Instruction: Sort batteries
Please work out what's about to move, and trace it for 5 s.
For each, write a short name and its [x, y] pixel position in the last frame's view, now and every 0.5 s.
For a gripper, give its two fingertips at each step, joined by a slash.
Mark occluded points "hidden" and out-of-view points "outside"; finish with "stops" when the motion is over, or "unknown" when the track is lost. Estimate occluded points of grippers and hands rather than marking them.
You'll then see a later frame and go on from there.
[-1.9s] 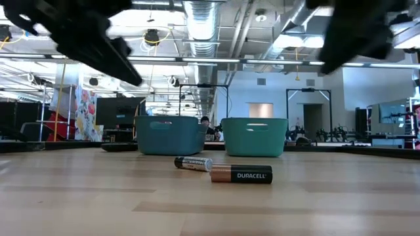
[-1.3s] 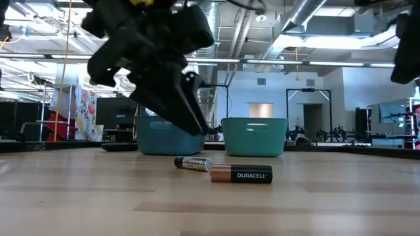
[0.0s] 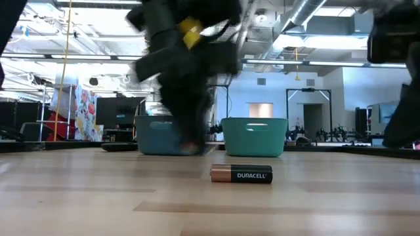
black and silver battery: [195, 149] [250, 100] hidden hidden hidden hidden hidden hidden hidden hidden hidden
robot's left gripper: [203, 158]/[201, 159] [262, 89]/[263, 89] [265, 130]/[266, 130] [261, 136]/[262, 136] [259, 140]/[259, 140] [259, 144]/[260, 145] [259, 127]/[261, 128] [271, 92]/[274, 90] [277, 81]/[281, 78] [250, 90]/[256, 86] [191, 64]/[193, 58]
robot's right gripper: [384, 134]/[383, 144] [315, 139]/[319, 150] [290, 133]/[294, 143] [283, 131]/[288, 141] [281, 131]/[285, 141] [281, 131]/[285, 140] [280, 130]/[285, 140] [278, 120]/[281, 129] [322, 110]/[322, 113] [371, 103]/[370, 104] [373, 107]/[372, 108]

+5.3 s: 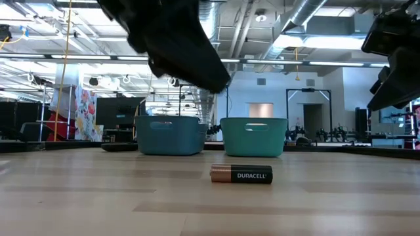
copper and black Duracell battery: [241, 174] [241, 174] [241, 174] [240, 141] [220, 116] [188, 108] hidden hidden hidden hidden hidden
robot's left gripper: [224, 87]/[228, 80] [245, 107]/[251, 102] [246, 181]/[252, 188] [234, 195]/[236, 197] [235, 57]/[236, 56] [188, 94]/[188, 94] [179, 139]/[180, 140] [180, 146]/[181, 148] [195, 108]/[197, 108] [220, 54]/[224, 46] [217, 79]/[226, 61]
robot's right gripper: [372, 106]/[371, 108] [372, 106]/[371, 108] [376, 107]/[375, 108] [376, 107]/[375, 108] [375, 106]/[375, 108] [362, 109]/[362, 111] [347, 120]/[348, 121] [339, 121]/[340, 122] [339, 121]/[340, 122] [332, 102]/[332, 103] [371, 69]/[370, 70]

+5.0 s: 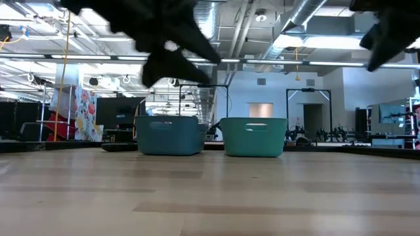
red and silver battery: hidden hidden hidden hidden hidden hidden [366, 130] [293, 98] hidden hidden hidden
robot's left gripper: [217, 79]/[226, 61] [182, 98]/[187, 84] [183, 99]/[189, 84] [183, 99]/[190, 83] [183, 100]/[190, 84] [184, 101]/[190, 88] [178, 116]/[177, 103] [157, 108]/[150, 102] [144, 117]/[135, 112] [138, 119]/[127, 114] [137, 119]/[125, 113]
robot's right gripper: [371, 69]/[370, 70] outside outside outside outside outside [378, 144]/[376, 144] [281, 85]/[281, 85] [239, 127]/[240, 127] [246, 149]/[248, 149] [244, 135]/[248, 135]

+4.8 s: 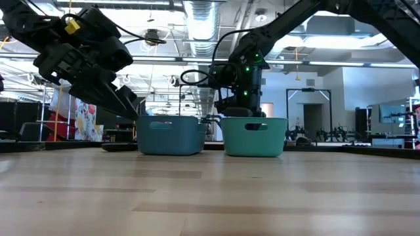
robot's left gripper: [136, 119]/[125, 113] [139, 113]/[129, 105] [145, 95]/[136, 84] [165, 82]/[156, 65] [182, 91]/[175, 68] [189, 78]/[183, 53] [189, 78]/[183, 53] [189, 79]/[182, 55] [183, 75]/[174, 52] [124, 76]/[109, 58] [109, 94]/[97, 82]
robot's right gripper: [245, 149]/[248, 148] [251, 92]/[255, 94] [344, 68]/[342, 75] outside outside outside outside outside outside [348, 74]/[350, 75] [224, 58]/[225, 59]

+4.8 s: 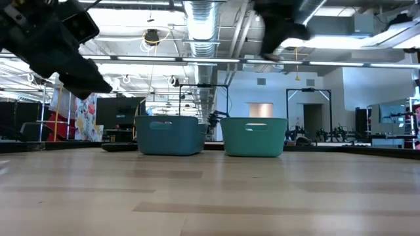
copper and black battery: [270, 57] [185, 84] hidden hidden hidden hidden hidden hidden hidden hidden hidden
robot's left gripper: [112, 88]/[100, 74] [108, 106]/[98, 96] [101, 103]/[90, 94] [98, 107]/[87, 98] [98, 106]/[88, 98] [98, 106]/[89, 95] [105, 89]/[96, 74] [107, 80]/[97, 62] [149, 83]/[144, 64] [185, 100]/[182, 78] [185, 95]/[182, 71]
robot's right gripper: [264, 56]/[265, 58] [182, 80]/[184, 81] [178, 137]/[179, 137] [177, 141]/[179, 142] [176, 142]/[182, 142] [199, 85]/[204, 88] [235, 16]/[236, 22] [336, 43]/[335, 52] outside outside outside

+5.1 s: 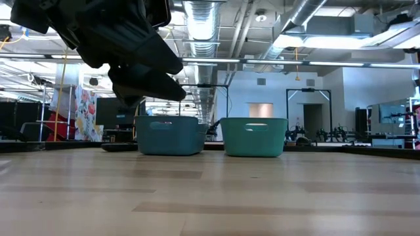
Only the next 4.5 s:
copper and black battery: hidden hidden hidden [253, 65] [187, 87] hidden hidden hidden hidden hidden
robot's left gripper: [185, 95]/[181, 71] [182, 96]/[178, 70] [162, 111]/[155, 94] [116, 100]/[104, 88] [90, 108]/[77, 100] [74, 102]/[59, 94] [70, 105]/[55, 97] [70, 105]/[55, 96] [73, 99]/[60, 88] [95, 100]/[84, 86]
robot's right gripper: outside outside outside [284, 71]/[284, 71] [181, 80]/[181, 80] [171, 137]/[172, 138] [177, 144]/[180, 144] [175, 127]/[183, 129] [223, 75]/[227, 78] [340, 65]/[342, 73]

